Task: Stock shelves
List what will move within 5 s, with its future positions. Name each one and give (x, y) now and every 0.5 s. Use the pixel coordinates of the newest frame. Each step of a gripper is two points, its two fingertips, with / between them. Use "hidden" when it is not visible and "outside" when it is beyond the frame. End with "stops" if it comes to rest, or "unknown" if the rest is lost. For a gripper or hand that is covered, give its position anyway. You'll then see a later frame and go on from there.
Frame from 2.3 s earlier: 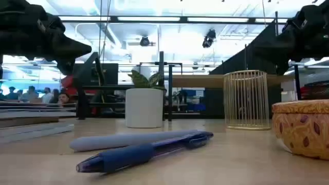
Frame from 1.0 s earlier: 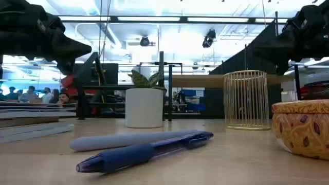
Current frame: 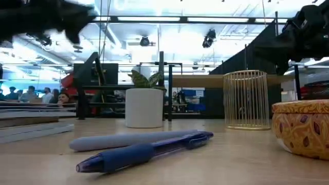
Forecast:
small plant in white pot: (145, 102) (145, 102) (145, 102) (145, 102) (145, 102) (145, 102) (155, 102) (167, 102) (180, 102) (194, 102) (206, 102)
stack of notebooks: (34, 122) (34, 122) (34, 122) (34, 122) (34, 122) (40, 120) (49, 122) (56, 122) (58, 119) stops
left gripper: (95, 8)/(97, 16) (113, 18)/(111, 21) (121, 53)/(118, 54) (105, 96)/(103, 97) (107, 110)/(104, 105) (129, 121)/(125, 116) (145, 116)/(137, 113) (162, 112)/(152, 110) (175, 103)/(164, 103) (189, 106)/(178, 105) (203, 109)/(189, 107)

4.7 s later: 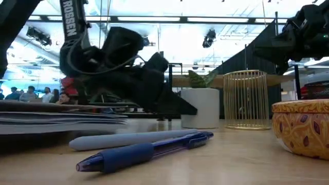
small plant in white pot: (200, 102) (209, 102) (209, 102) (209, 102) (211, 102) stops
gold wire pen holder: (246, 100) (250, 100) (250, 100) (250, 100) (252, 100) (252, 100) (252, 100) (252, 100) (253, 100) (254, 100) (256, 100)
left gripper: (197, 112)/(184, 109) (207, 107)/(193, 106) (185, 101)/(176, 105) (187, 99)/(177, 101) (183, 87)/(172, 91) (188, 83)/(173, 87) (199, 85)/(179, 86) (212, 83)/(185, 83) (225, 84)/(202, 83) (226, 81)/(210, 79) (217, 89)/(207, 85)

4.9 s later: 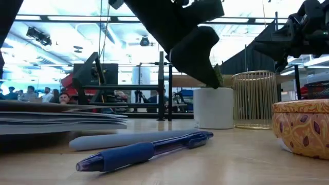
small plant in white pot: (213, 102) (213, 102) (209, 102) (208, 92) (210, 77) (210, 49) (204, 35) (189, 55) (184, 64) stops
left gripper: (218, 87)/(207, 84) (213, 94)/(206, 90) (211, 99)/(206, 95) (214, 89)/(208, 85) (218, 72)/(212, 68) (218, 43)/(213, 41) (211, 29)/(206, 28) (197, 51)/(192, 50) (190, 60)/(185, 59) (192, 59)/(185, 57) (190, 56)/(183, 55)
right gripper: (253, 45)/(254, 48) (253, 45)/(254, 48) (253, 45)/(254, 48) (254, 44)/(254, 48) (254, 43)/(254, 47) (254, 37)/(253, 44) (255, 32)/(252, 41) stops

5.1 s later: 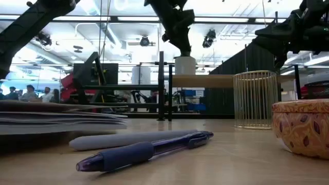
gold wire pen holder: (256, 100) (256, 100) (256, 100) (256, 100) (256, 100) (254, 100) (241, 100) (239, 100) (227, 101) (232, 100) (234, 100)
left gripper: (189, 55)/(183, 55) (196, 33)/(190, 34) (215, 0)/(208, 6) (192, 22)/(184, 27) (193, 57)/(185, 62) (210, 81)/(197, 88) (231, 93)/(210, 98) (233, 98)/(213, 101) (233, 93)/(210, 96) (241, 95)/(214, 101) (243, 95)/(216, 101)
right gripper: (255, 32)/(252, 41) (255, 31)/(252, 40) (256, 23)/(253, 32) (257, 23)/(253, 33) (281, 70)/(273, 60) (290, 100)/(273, 93) (277, 108)/(262, 101) (289, 108)/(267, 102) (250, 107)/(240, 102) (256, 110)/(244, 104) (287, 110)/(268, 103)

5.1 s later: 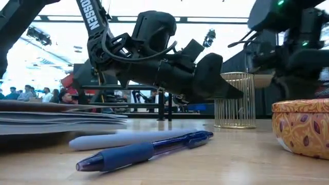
gold wire pen holder: (234, 100) (249, 48) (240, 11) (222, 43) (223, 49) (220, 35) (217, 43) (219, 58) (217, 61) stops
left gripper: (244, 95)/(216, 101) (256, 32)/(228, 49) (247, 0)/(226, 9) (229, 37)/(212, 43) (230, 44)/(213, 48) (229, 27)/(208, 33) (228, 35)/(205, 41) (229, 52)/(205, 57) (228, 58)/(205, 63) (230, 59)/(205, 64) (229, 52)/(204, 56)
right gripper: (293, 110)/(272, 102) (312, 75)/(296, 57) outside outside outside outside outside outside outside outside outside

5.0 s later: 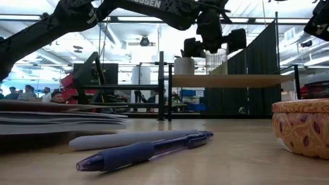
left gripper: (229, 52)/(204, 56) (228, 43)/(204, 45) (228, 40)/(203, 41) outside outside outside (242, 60)/(218, 61) (240, 51)/(220, 50) (236, 36)/(222, 32) (232, 72)/(218, 70) (243, 51)/(226, 55)
right gripper: outside outside outside outside outside outside outside outside outside (307, 50)/(294, 34) (325, 77)/(313, 61)

